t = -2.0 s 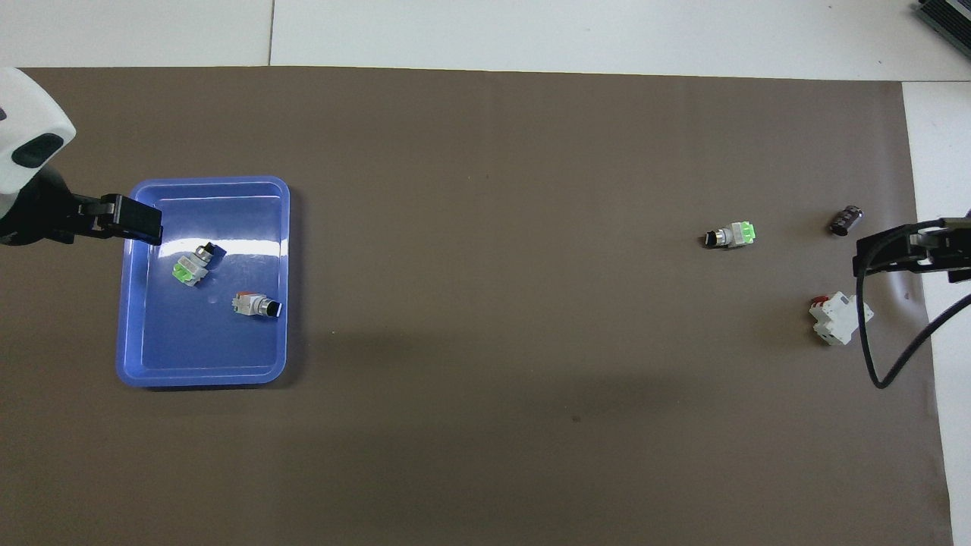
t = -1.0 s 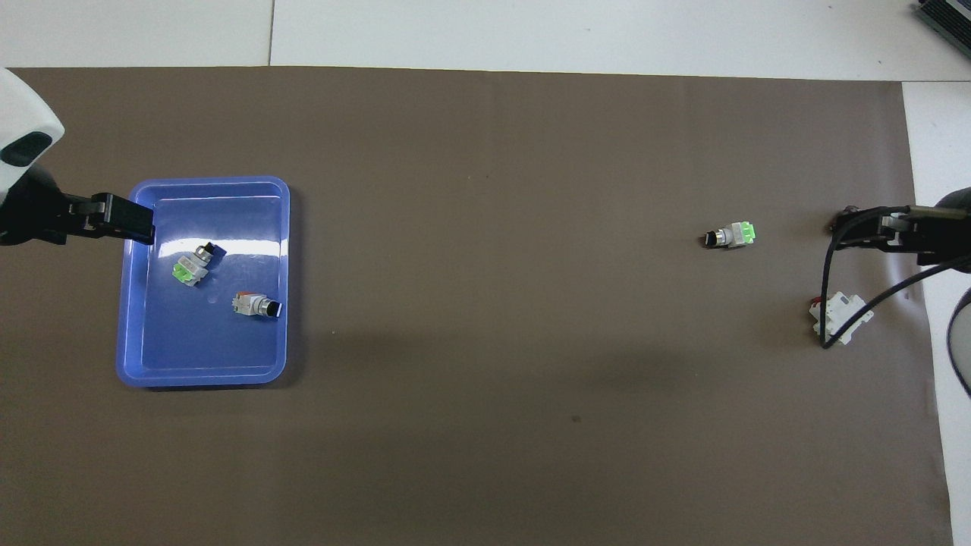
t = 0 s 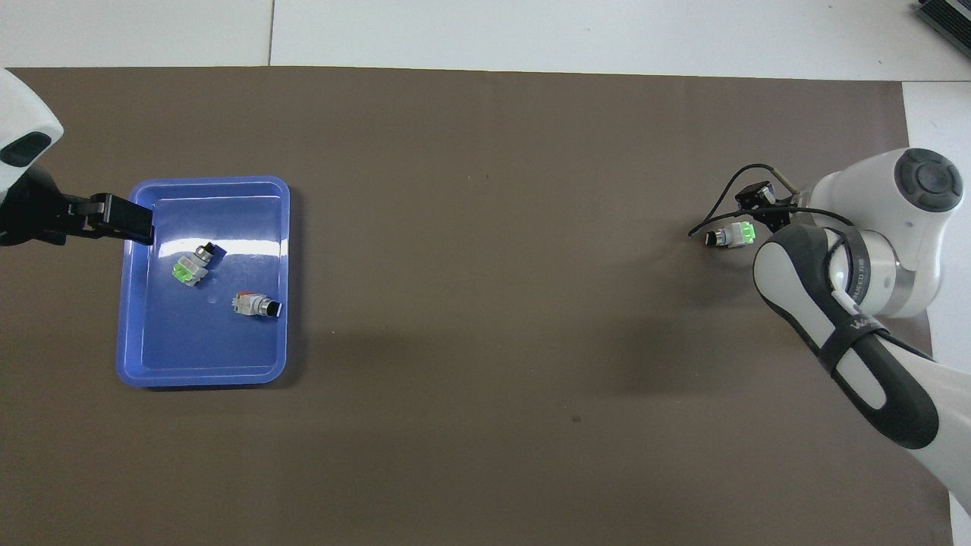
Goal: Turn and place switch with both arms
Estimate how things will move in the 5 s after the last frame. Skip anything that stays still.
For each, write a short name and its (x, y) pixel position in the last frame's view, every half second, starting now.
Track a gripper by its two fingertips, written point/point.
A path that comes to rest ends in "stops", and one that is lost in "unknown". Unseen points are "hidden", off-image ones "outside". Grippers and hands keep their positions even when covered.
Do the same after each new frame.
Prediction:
white and green switch with black knob: (731, 235) (731, 235) (730, 235) (710, 224) (632, 201) (501, 201) (434, 217) (434, 217) (434, 217) (435, 215) (444, 208)
robot's left gripper: (141, 235)/(56, 235) (141, 235)/(56, 235) (141, 235)/(56, 235) (141, 235)/(56, 235) (141, 235)/(56, 235) (146, 236)/(62, 235) (203, 247)/(130, 253) (285, 249)/(233, 271) (371, 232)/(339, 263) (395, 197)/(381, 234) (414, 187)/(410, 218)
robot's right gripper: (768, 256)/(735, 214) (752, 254)/(725, 209) (739, 251)/(719, 216) (728, 240)/(715, 220) (635, 210)/(625, 183) (492, 216)/(487, 181) (432, 238)/(427, 201) (433, 237)/(429, 200) (433, 236)/(429, 199) (433, 235)/(428, 198) (441, 228)/(438, 191)

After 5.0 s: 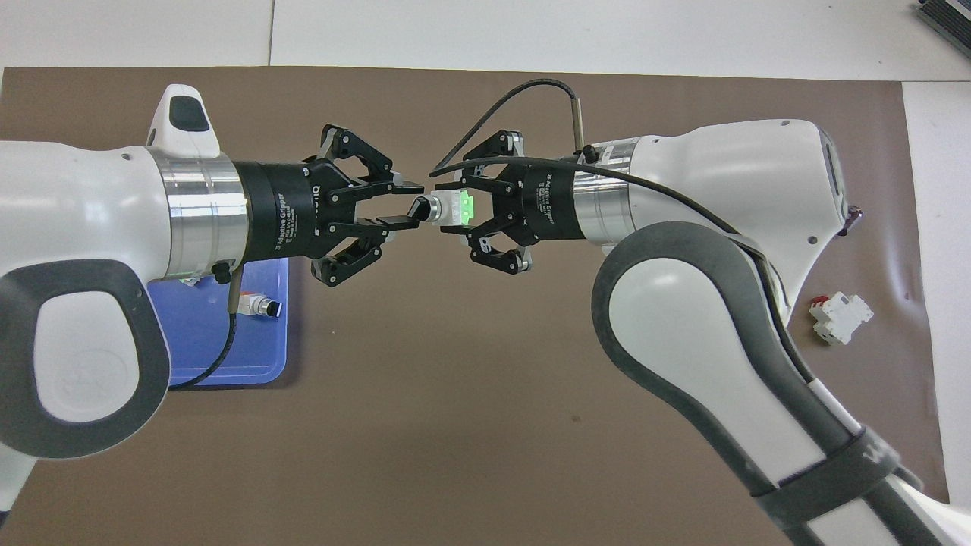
robot's left gripper: (415, 187)/(411, 218) (411, 188)/(410, 221) (409, 198)/(408, 244) (405, 199)/(404, 239) (393, 190)/(393, 232) (399, 192)/(399, 237) (401, 199)/(401, 231) (400, 205)/(400, 227) stops

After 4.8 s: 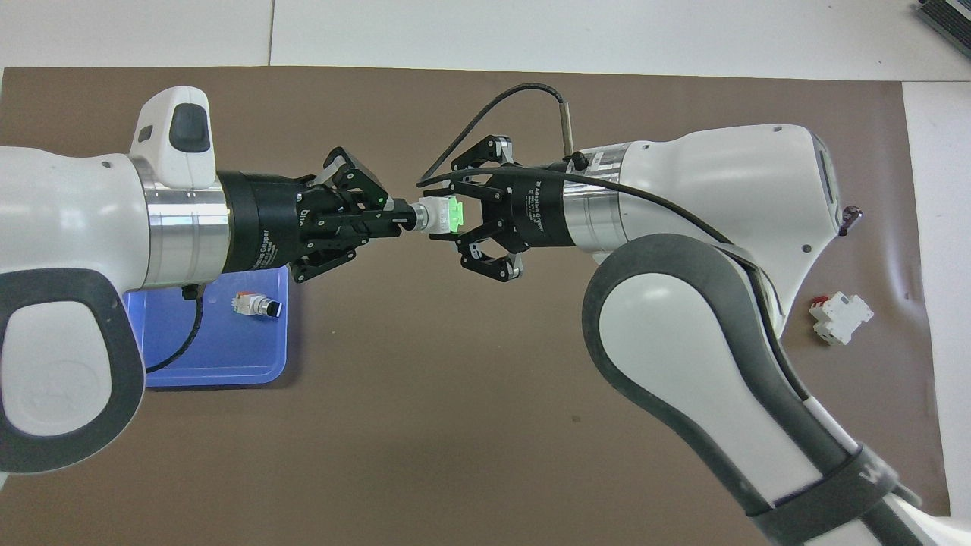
white and green switch with black knob: (431, 215) (431, 215) (431, 215) (431, 215) (434, 222) (434, 227) (351, 214) (245, 244) (174, 274) (168, 303) (174, 321)
robot's left gripper: (404, 208)/(395, 224) (405, 211)/(393, 222) (406, 214)/(393, 220) (406, 214)/(393, 220) (408, 218)/(395, 223) (411, 224)/(398, 229) (322, 207)/(310, 214) (218, 236)/(204, 242) (132, 270)/(117, 274) (133, 291)/(118, 295) (136, 279)/(91, 291)
robot's right gripper: (431, 234)/(427, 197) (431, 234)/(427, 197) (431, 235)/(427, 198) (432, 234)/(427, 197) (433, 237)/(428, 192) (456, 249)/(445, 165) (560, 220)/(527, 156) (728, 206)/(668, 180) (814, 226)/(741, 207) outside/(894, 237) outside/(905, 251)

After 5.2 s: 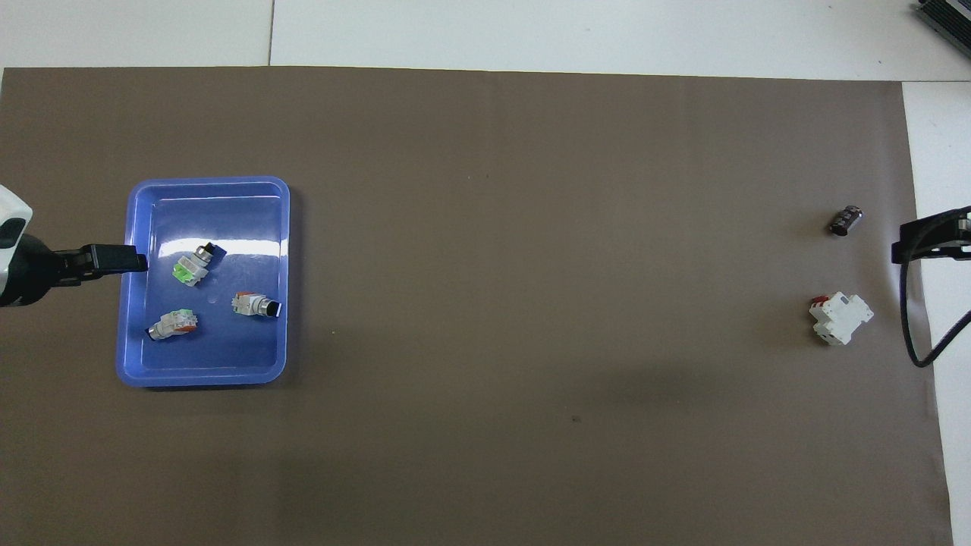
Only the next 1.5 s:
robot's left gripper: (135, 262)/(70, 276) (188, 274)/(102, 271) (202, 259)/(113, 251) (186, 219)/(96, 214)
robot's right gripper: outside/(899, 255) (947, 267)/(859, 262) stops

